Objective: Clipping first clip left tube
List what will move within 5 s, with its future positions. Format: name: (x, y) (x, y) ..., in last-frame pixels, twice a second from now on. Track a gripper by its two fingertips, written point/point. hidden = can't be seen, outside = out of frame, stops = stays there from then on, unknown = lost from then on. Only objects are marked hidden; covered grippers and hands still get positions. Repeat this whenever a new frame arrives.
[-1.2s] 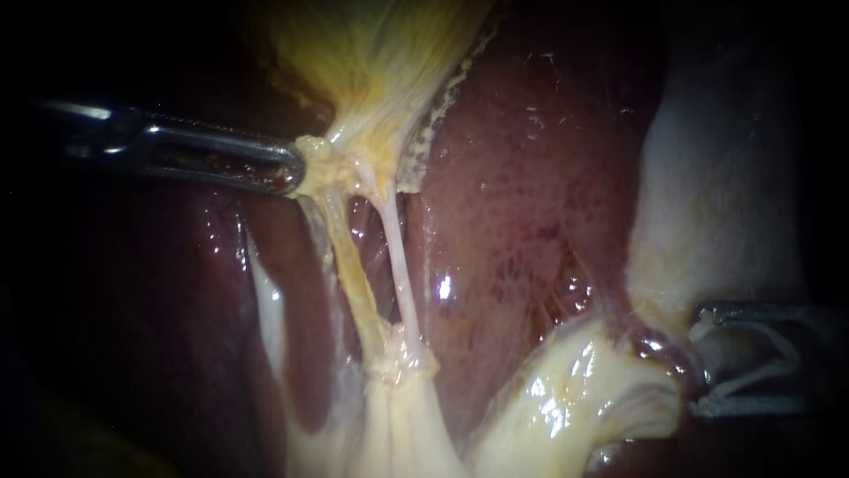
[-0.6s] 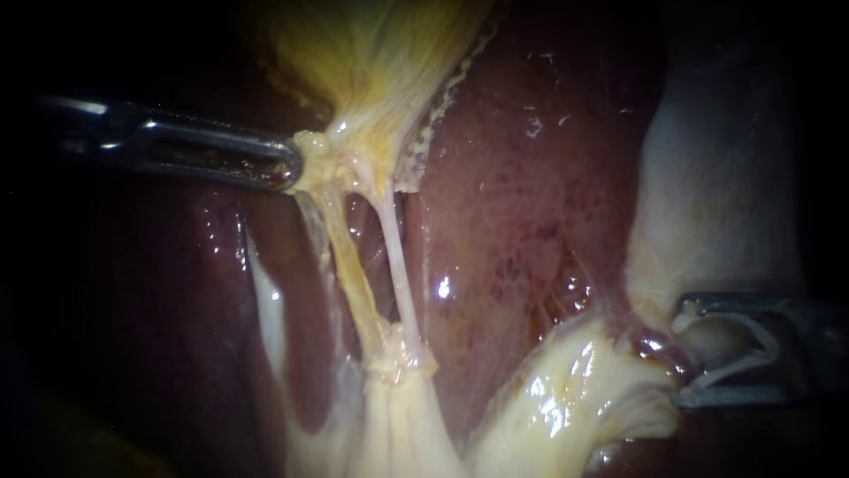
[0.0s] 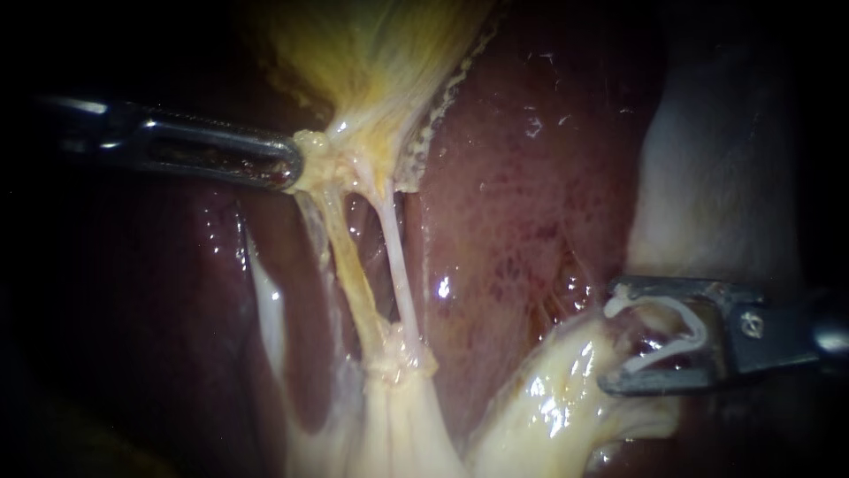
white surgical clip: (658, 332) (602, 319) (543, 311) (494, 312) (458, 324) (429, 329) (419, 312) (387, 323) (360, 341) (363, 335) (366, 329)
yellow tissue tube: (352, 276) (352, 276) (352, 276) (352, 276) (352, 276) (352, 276) (349, 275) (338, 272) (327, 279) stops
right gripper: (612, 287)/(601, 385) (558, 274)/(547, 373) (497, 269)/(491, 367) (447, 273)/(444, 368) (415, 293)/(410, 378) (389, 304)/(382, 381) (383, 288)/(371, 359) (348, 304)/(337, 370) (316, 331)/(315, 391) (317, 325)/(323, 386) (318, 319)/(332, 381)

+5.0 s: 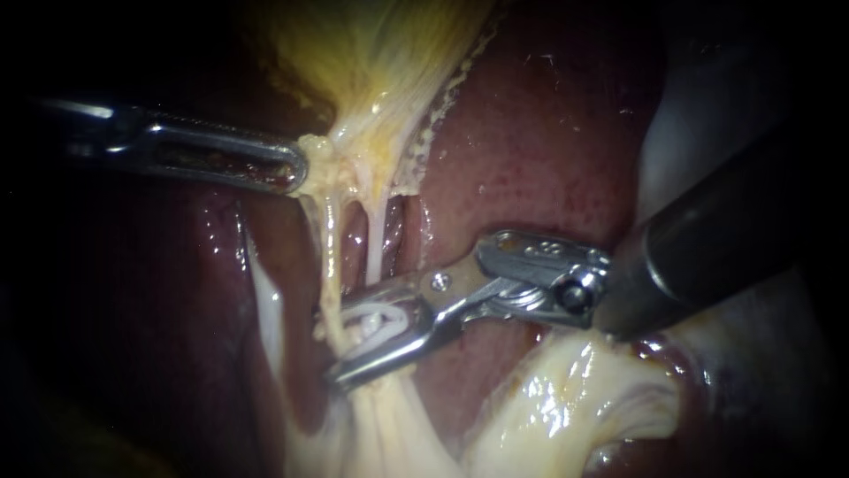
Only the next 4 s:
white surgical clip: (366, 329) (431, 319) (440, 311) (426, 306) (402, 298) (380, 326) (360, 363) (353, 375) (353, 366)
yellow tissue tube: (330, 276) (349, 277) (353, 276) (353, 276) (351, 268) (348, 272) (345, 280) stops
right gripper: (318, 319)/(332, 381) (383, 295)/(388, 376) (394, 283)/(393, 367) (386, 279)/(381, 356) (359, 276)/(361, 348) (334, 306)/(341, 378) (311, 343)/(321, 418) (302, 361)/(311, 428) (304, 365)/(307, 394)

